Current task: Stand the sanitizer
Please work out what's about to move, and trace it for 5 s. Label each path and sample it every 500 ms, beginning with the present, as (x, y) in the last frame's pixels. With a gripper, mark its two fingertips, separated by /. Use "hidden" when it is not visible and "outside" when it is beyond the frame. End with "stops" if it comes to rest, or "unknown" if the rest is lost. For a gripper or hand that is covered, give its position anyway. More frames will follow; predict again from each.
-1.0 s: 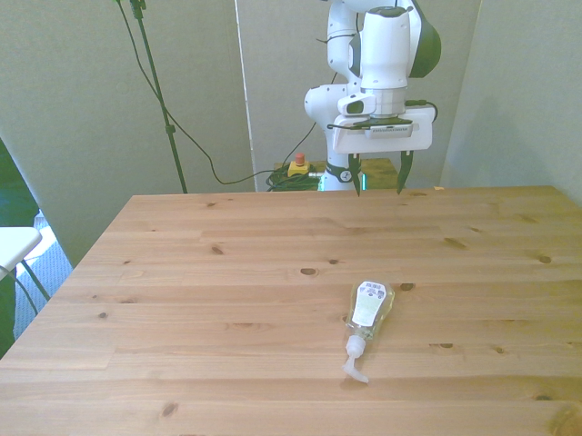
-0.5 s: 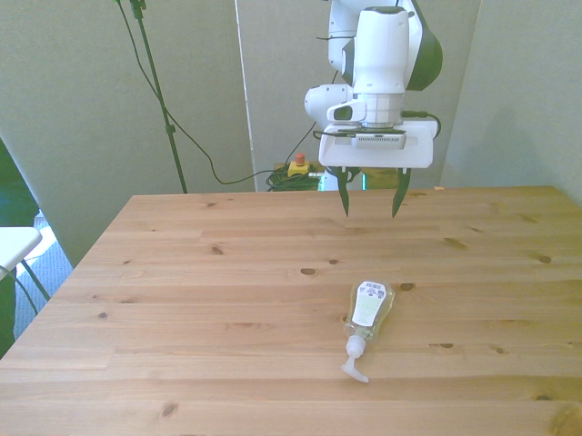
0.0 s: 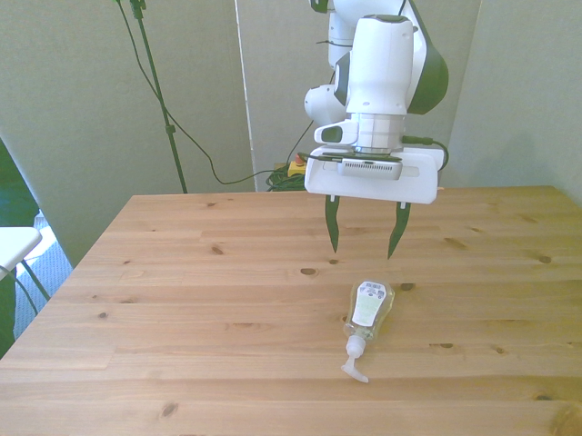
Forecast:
clear sanitizer pump bottle: (366, 321) (366, 321) (366, 321) (366, 321) (365, 320) (361, 318) (359, 317) (373, 323) (388, 322) (397, 316) (397, 321)
robot gripper: (336, 253)/(388, 259) (324, 310)/(380, 322) (320, 348)/(378, 364) (322, 362)/(378, 378) (325, 364)/(370, 377) (330, 365)/(355, 373) (332, 362)/(343, 366) (345, 346)/(356, 350) (366, 303)/(377, 305) (383, 282)/(394, 285) (387, 283)/(398, 287)

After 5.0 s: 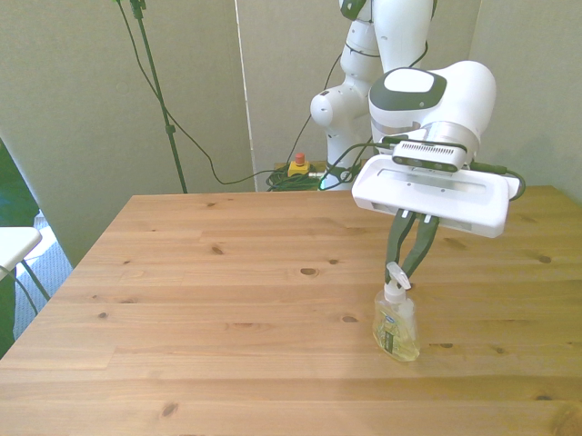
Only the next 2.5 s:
robot gripper: (387, 283)/(398, 287) (388, 286)/(403, 291) (387, 285)/(411, 294) (383, 274)/(427, 287) (373, 244)/(428, 256) (367, 223)/(420, 231)

